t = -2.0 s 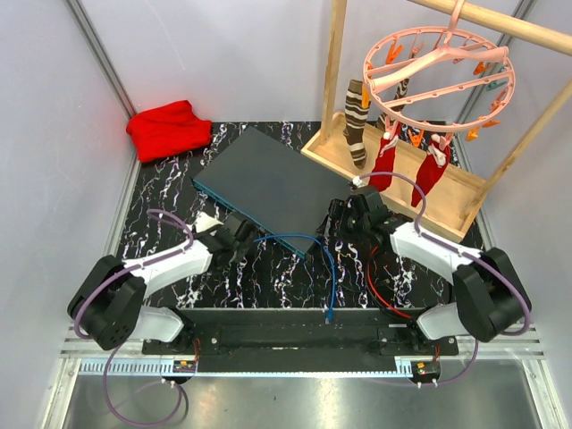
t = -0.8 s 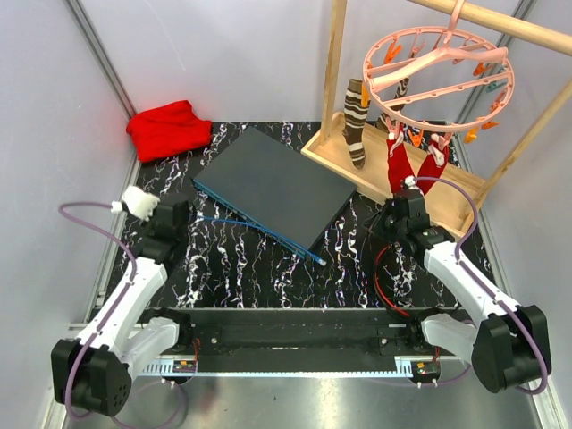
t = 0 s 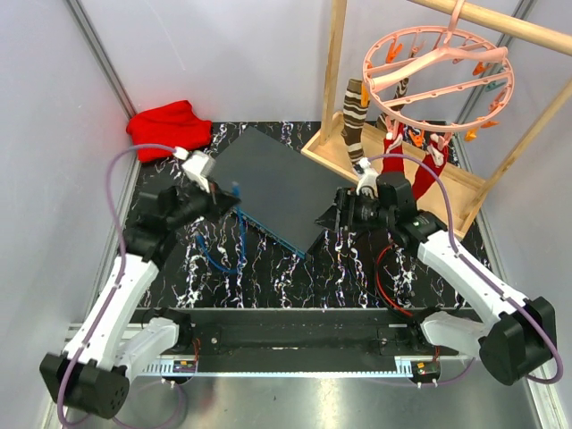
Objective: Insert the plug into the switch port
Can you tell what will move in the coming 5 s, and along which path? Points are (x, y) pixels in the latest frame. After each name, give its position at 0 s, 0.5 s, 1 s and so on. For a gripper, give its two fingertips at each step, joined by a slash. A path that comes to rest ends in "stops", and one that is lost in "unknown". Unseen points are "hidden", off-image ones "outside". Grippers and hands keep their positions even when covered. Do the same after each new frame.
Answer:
blue ethernet cable: (228, 243) (244, 274) (246, 271) (248, 267) (248, 265) (248, 262) (248, 260) (246, 259) (231, 258) stops
robot's left gripper: (240, 198)/(240, 198) (277, 235)/(277, 235) (281, 234)/(281, 234) (270, 227)/(279, 241) (275, 222)/(292, 238) (293, 225)/(298, 230) (295, 228)/(298, 230) (286, 240)/(286, 240) (273, 259)/(273, 259) (273, 262)/(273, 262) (274, 253)/(274, 253)
robot's right gripper: (315, 222)/(330, 221) (283, 210)/(291, 207) (276, 220)/(277, 218) (284, 218)/(284, 218) (298, 221)/(298, 221) (300, 220)/(300, 220) (300, 219)/(300, 219) (298, 213)/(313, 217) (321, 196)/(345, 194) (321, 194)/(342, 189) (320, 195)/(340, 189)

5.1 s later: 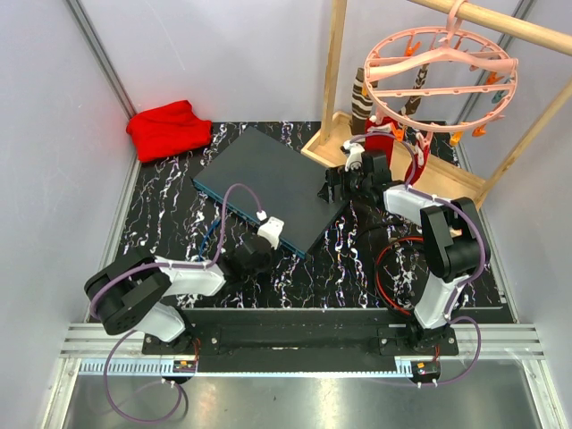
robot's right gripper: (320, 195)/(340, 189) (318, 194)/(337, 187) (317, 194)/(336, 187) (316, 194)/(335, 187) (316, 195)/(334, 187) (318, 194)/(337, 186) (320, 190)/(340, 182) (319, 181)/(339, 174) stops

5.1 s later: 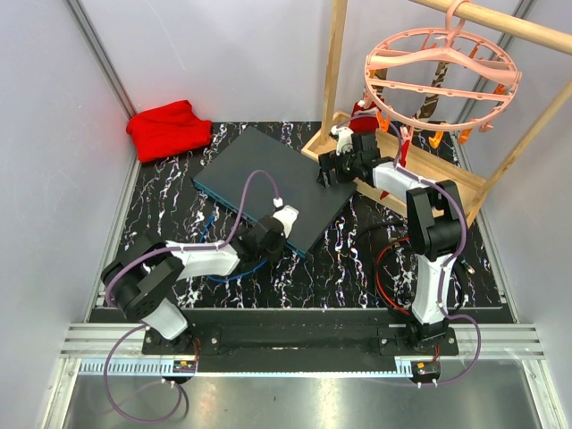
black ethernet cable: (420, 252) (420, 252) (420, 252) (420, 252) (414, 254) (374, 264) (335, 274) (319, 271) (309, 266) (300, 263) (287, 264)
red ethernet cable: (391, 272) (391, 272) (391, 272) (391, 272) (391, 272) (391, 272) (390, 273) (386, 275) (382, 277) stops
robot's left gripper: (279, 243)/(281, 244) (263, 221)/(286, 232) (232, 213)/(262, 224) (224, 209)/(254, 222) (223, 209)/(254, 223) (227, 212)/(257, 225) (239, 198)/(269, 201) (261, 211)/(286, 210) (284, 229)/(284, 229) (274, 223)/(274, 223) (261, 226)/(261, 226)
robot's right gripper: (318, 184)/(339, 175) (318, 196)/(340, 190) (335, 226)/(361, 228) (357, 232)/(378, 240) (355, 231)/(360, 234) (342, 248)/(342, 248) (303, 263)/(303, 263) (286, 261)/(286, 261) (285, 261)/(285, 261) (316, 253)/(337, 255) (334, 248)/(357, 260)

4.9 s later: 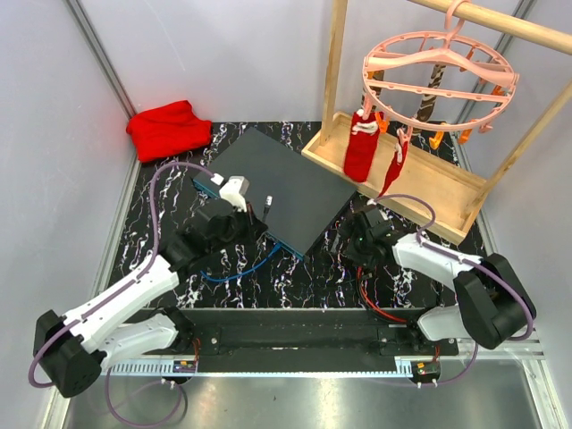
black ethernet cable: (292, 264) (258, 266) (256, 265) (255, 265) (254, 265) (253, 265) (252, 259) (251, 258) (249, 260) (247, 262) (242, 261)
red ethernet cable: (379, 278) (390, 274) stops
robot's left gripper: (265, 226)/(265, 226) (229, 218)/(229, 218) (226, 227)/(226, 227) (228, 232)/(228, 232) (227, 233)/(227, 233) (190, 222)/(221, 224) (251, 230)/(272, 248) (284, 246)/(295, 263) (292, 251)/(292, 251) (288, 260)/(288, 260) (276, 268)/(276, 268)
robot's right gripper: (331, 251)/(354, 262) (355, 244)/(377, 258) (323, 246)/(340, 250) (309, 260)/(319, 264) (310, 263)/(310, 263) (307, 247)/(307, 247) (297, 251)/(297, 251) (294, 247)/(294, 247) (295, 247)/(295, 247) (289, 241)/(299, 248) (299, 225)/(321, 227)

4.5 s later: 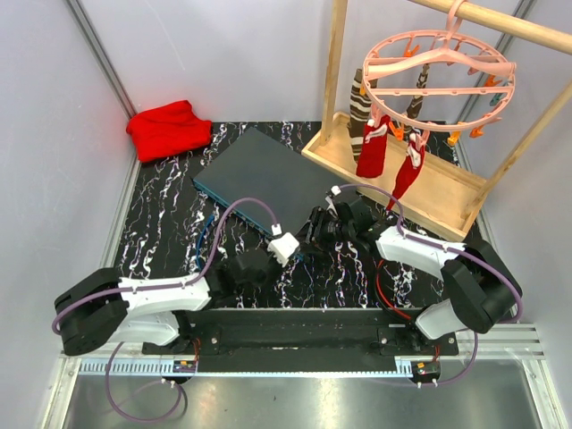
black ethernet cable: (247, 262) (242, 261) (237, 259) (236, 258) (236, 258) stops
robot's left gripper: (289, 259)/(289, 259) (277, 268)/(277, 268) (277, 264)/(277, 264) (277, 260)/(277, 260) (279, 259)/(279, 259) (279, 259)/(279, 259) (279, 258)/(279, 258) (281, 259)/(281, 259) (278, 257)/(278, 257) (275, 251)/(275, 251) (275, 246)/(275, 246)
robot's right gripper: (290, 242)/(299, 248) (298, 226)/(318, 228) (310, 208)/(334, 201) (306, 210)/(328, 200) (304, 212)/(326, 201) (301, 216)/(320, 205) (299, 217)/(318, 205) (298, 217)/(316, 205) (297, 218)/(315, 206) (294, 218)/(310, 211) (281, 233)/(290, 237)

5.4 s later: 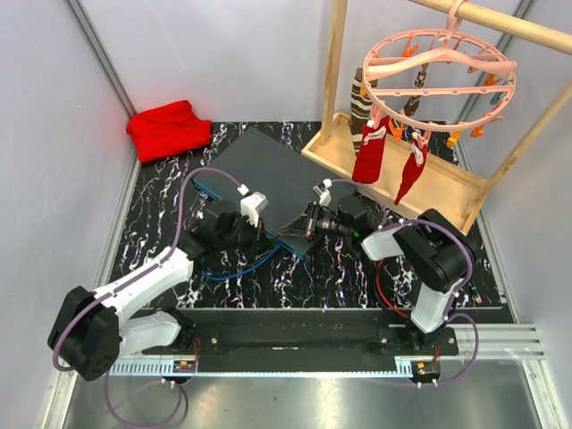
robot's left gripper: (274, 246)/(274, 246) (260, 230)/(275, 244) (268, 234)/(280, 247) (271, 240)/(278, 246) (276, 246)/(276, 246) (276, 262)/(276, 262) (278, 259)/(278, 259) (277, 255)/(277, 255) stops
robot's right gripper: (279, 232)/(279, 232) (281, 234)/(281, 234) (282, 235)/(282, 235) (282, 236)/(282, 236) (282, 235)/(286, 238) (291, 211)/(313, 205) (301, 211)/(325, 203) stops

